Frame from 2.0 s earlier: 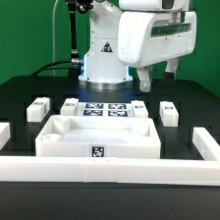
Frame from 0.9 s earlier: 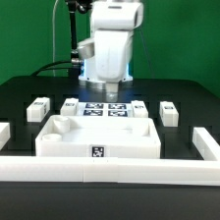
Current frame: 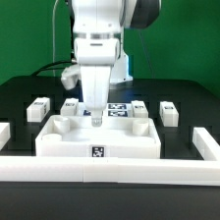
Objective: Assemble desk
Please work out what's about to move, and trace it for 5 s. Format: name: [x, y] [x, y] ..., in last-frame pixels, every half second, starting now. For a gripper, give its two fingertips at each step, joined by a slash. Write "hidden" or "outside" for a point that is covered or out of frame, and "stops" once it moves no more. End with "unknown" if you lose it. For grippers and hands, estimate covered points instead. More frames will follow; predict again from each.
white square tabletop: [99, 137] [99, 137] [103, 139] [107, 141] [136, 145] [144, 147] stops
gripper: [96, 126]/[97, 115] [97, 131]/[97, 124] [97, 128]/[97, 127] [98, 128]/[98, 127] [131, 134]/[130, 133] [136, 136]/[136, 134] [136, 140]/[136, 131] [136, 142]/[135, 129] [138, 134]/[140, 122] [150, 107]/[164, 99] [159, 106]/[182, 100]

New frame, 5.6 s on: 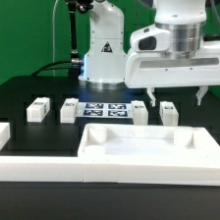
white table leg: [169, 114] [169, 114] [169, 114] [169, 114] [169, 114] [170, 114] [172, 114] [170, 105] [169, 87] [174, 77] [181, 72]
gripper: [160, 106]/[193, 105] [160, 102]/[192, 102] [160, 102]/[192, 102] [163, 106]/[194, 105] [163, 109]/[193, 109] [161, 116]/[190, 116] [169, 116]/[182, 116] [169, 115]/[182, 115] [164, 76]/[178, 75] [169, 83]/[184, 83] [176, 64]/[193, 62]

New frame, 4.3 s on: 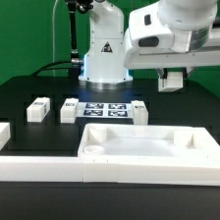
white table leg: [171, 82] [180, 70] [183, 74] [186, 77] [189, 81] [197, 87] [205, 93] [205, 104] [203, 112] [201, 119] [202, 122]
gripper: [167, 77]/[182, 77] [175, 59]/[191, 58] [178, 62]/[194, 60] [186, 46]/[204, 44] [180, 51]/[199, 49] [190, 47]/[209, 46] [197, 55]/[216, 54] [193, 76]/[212, 74] [194, 83]/[213, 81] [193, 88]/[212, 86] [193, 94]/[212, 92]

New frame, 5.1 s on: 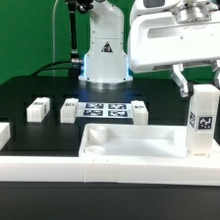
white table leg: [202, 123] [202, 123] [203, 122] [203, 122] [203, 122] [203, 122] [203, 122] [202, 122] [199, 123] [197, 123] [200, 123]
gripper: [193, 94]/[212, 92] [186, 95]/[218, 92] [181, 96]/outside [182, 91]/outside [185, 94]/outside [188, 103]/outside [190, 105]/outside [194, 104]/[215, 103] [191, 104]/[210, 105] [189, 104]/[202, 106] [183, 107]/outside

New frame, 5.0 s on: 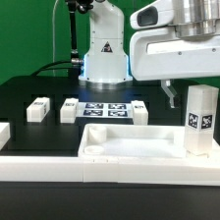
gripper: [183, 107]/outside [183, 107]/outside [189, 108]/outside [193, 106]/[213, 105] [190, 106]/[207, 108] [200, 106]/[207, 109] [198, 104]/[218, 109] [188, 106]/outside [183, 104]/outside [193, 104]/[213, 104] [193, 103]/[205, 106]

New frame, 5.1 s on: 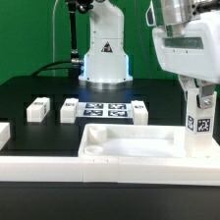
gripper: [195, 103]/[204, 106] [191, 101]/[215, 109] [184, 102]/outside [187, 107]/outside [195, 106]/[215, 106] [195, 106]/[214, 108] [204, 106]/[213, 110] [201, 104]/outside [191, 105]/outside [184, 109]/outside [191, 111]/[218, 109]

